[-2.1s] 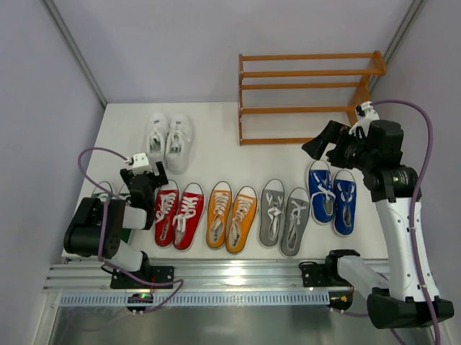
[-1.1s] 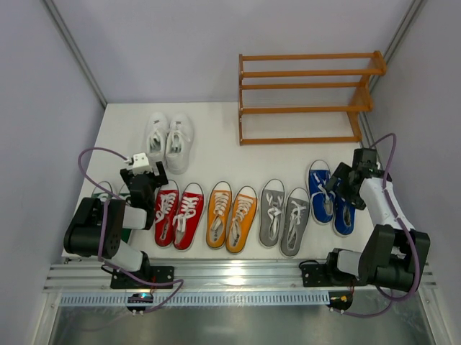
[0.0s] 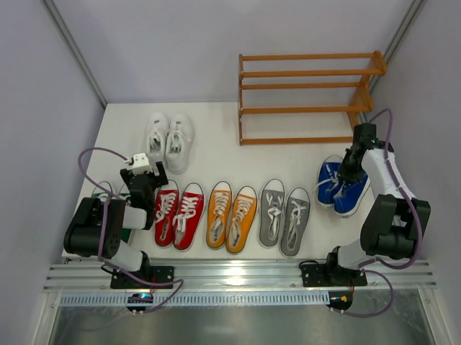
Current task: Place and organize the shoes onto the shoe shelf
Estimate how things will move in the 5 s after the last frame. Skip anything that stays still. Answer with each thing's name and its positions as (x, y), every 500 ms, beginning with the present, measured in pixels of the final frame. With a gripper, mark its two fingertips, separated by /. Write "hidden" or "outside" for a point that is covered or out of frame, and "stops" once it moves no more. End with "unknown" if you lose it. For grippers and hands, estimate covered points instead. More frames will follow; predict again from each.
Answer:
blue sneaker: (330, 181) (329, 147) (316, 140) (319, 128) (320, 120) (321, 121) (320, 119) (320, 119) (320, 118) (321, 114) (321, 114)
blue sneaker: (353, 189) (353, 157) (340, 146) (341, 133) (343, 125) (344, 126) (343, 122) (343, 122) (343, 121) (343, 115) (343, 115)
robot's right gripper: (341, 183)/(342, 183) (340, 155)/(341, 156) (329, 143)/(330, 143) (331, 123)/(332, 123) (333, 121)/(334, 121) (333, 122)/(333, 122) (332, 112)/(353, 117) (357, 146)/(357, 146) (342, 159)/(342, 159) (348, 143)/(349, 144) (350, 151)/(350, 151)

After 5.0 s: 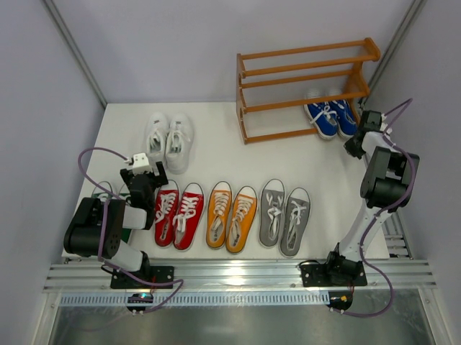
blue sneaker: (321, 114) (321, 113) (321, 113) (320, 113) (317, 112) (317, 112) (317, 112) (318, 114) (322, 125) (326, 137) (326, 137)
blue sneaker: (343, 115) (343, 113) (343, 113) (342, 113) (339, 112) (339, 112) (339, 112) (340, 114) (345, 125) (349, 137) (349, 137)
wooden shoe shelf: (304, 91) (304, 90) (304, 90) (303, 89) (302, 87) (302, 86) (302, 86) (302, 87) (306, 98) (311, 109) (311, 109)
robot's right gripper: (349, 153)/(350, 154) (348, 145)/(348, 145) (281, 148)/(281, 148) (264, 144)/(265, 144) (262, 139)/(262, 139) (276, 126)/(292, 139) (291, 95)/(295, 113) (298, 89)/(298, 97) (304, 107)/(304, 108) (310, 117)/(310, 137) (277, 160)/(298, 171)

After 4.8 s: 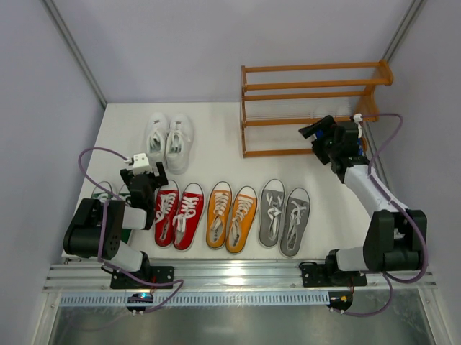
gray sneaker: (272, 213) (272, 213) (272, 213) (273, 210) (283, 176) (271, 156) (267, 139) (262, 131) (263, 129) stops
gray sneaker: (295, 222) (295, 222) (294, 222) (296, 219) (305, 182) (294, 159) (288, 144) (284, 135) (284, 133) stops
robot's right gripper: (300, 132)/(312, 149) (281, 200)/(306, 206) (273, 216)/(299, 222) (284, 218)/(285, 218) (301, 183)/(303, 183) (288, 162)/(289, 161) (278, 144)/(280, 143) (274, 131)/(276, 130) (275, 131)/(277, 131) (266, 124)/(289, 124) (236, 172)/(259, 166)

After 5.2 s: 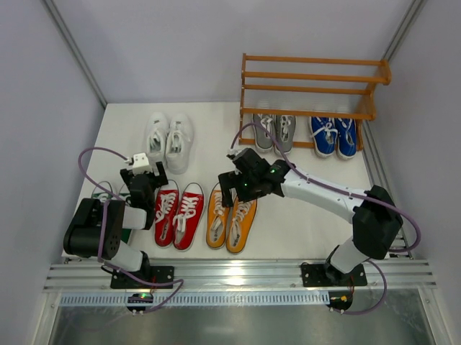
orange sneaker: (218, 215) (218, 215) (218, 214) (225, 209) (246, 207) (255, 212) (255, 214) (254, 214) (264, 198) (288, 156) (308, 126)
orange sneaker: (241, 219) (241, 219) (241, 219) (246, 215) (268, 208) (279, 209) (279, 209) (278, 209) (288, 197) (313, 160) (333, 132)
robot's right gripper: (224, 205)/(247, 198) (221, 216)/(246, 215) (221, 219)/(241, 219) (236, 214)/(238, 214) (276, 196)/(278, 195) (261, 212)/(276, 205) (253, 212)/(274, 208) (260, 215)/(267, 214) (272, 210)/(273, 209) (306, 151)/(308, 151) (318, 124)/(319, 124)

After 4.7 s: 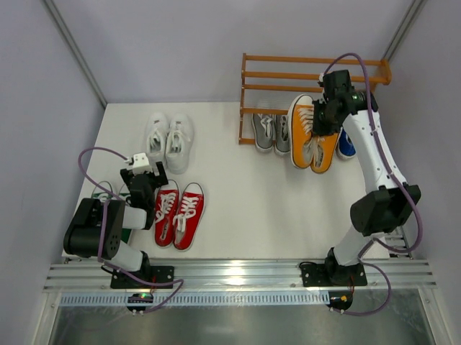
orange sneaker: (301, 132) (313, 122) (323, 114) (332, 105) (333, 100) (332, 97) stops
orange sneaker: (326, 138) (338, 127) (347, 118) (352, 109) (352, 104) (353, 100) stops
robot's right gripper: (313, 136)/(315, 136) (322, 127)/(323, 127) (335, 115)/(337, 115) (344, 107)/(345, 107) (344, 101)/(346, 101) (339, 95)/(347, 95) (327, 95)/(353, 98) (240, 140)/(263, 133) (233, 159)/(255, 152) (261, 173)/(285, 169) (273, 181)/(297, 175)

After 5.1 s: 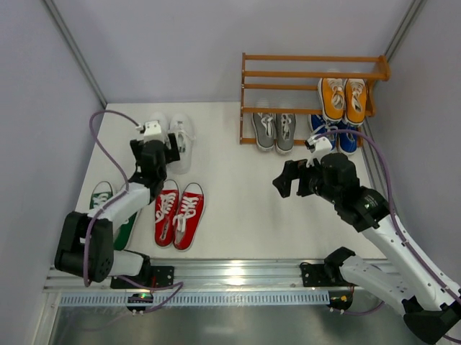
red sneaker: (166, 213) (166, 213) (166, 213) (166, 213) (169, 212) (213, 201) (250, 196) (264, 195) (264, 195) (262, 194) (261, 177)
red sneaker: (189, 216) (189, 216) (189, 216) (189, 216) (193, 215) (236, 202) (273, 197) (287, 195) (287, 195) (285, 195) (285, 176)
robot's left gripper: (146, 151)/(171, 146) (171, 181)/(195, 172) (163, 203)/(190, 201) (157, 226)/(184, 227) (178, 230)/(178, 230) (257, 204)/(258, 204) (276, 209)/(280, 208) (253, 186)/(280, 182) (207, 186)/(234, 179) (179, 186)/(205, 177) (175, 189)/(200, 182)
robot's right gripper: (274, 181)/(298, 176) (274, 185)/(298, 177) (274, 187)/(298, 178) (274, 188)/(297, 179) (273, 187)/(297, 179) (288, 177)/(316, 172) (306, 176)/(336, 174) (298, 183)/(326, 181) (269, 200)/(292, 198) (268, 202)/(274, 201) (273, 205)/(274, 205)

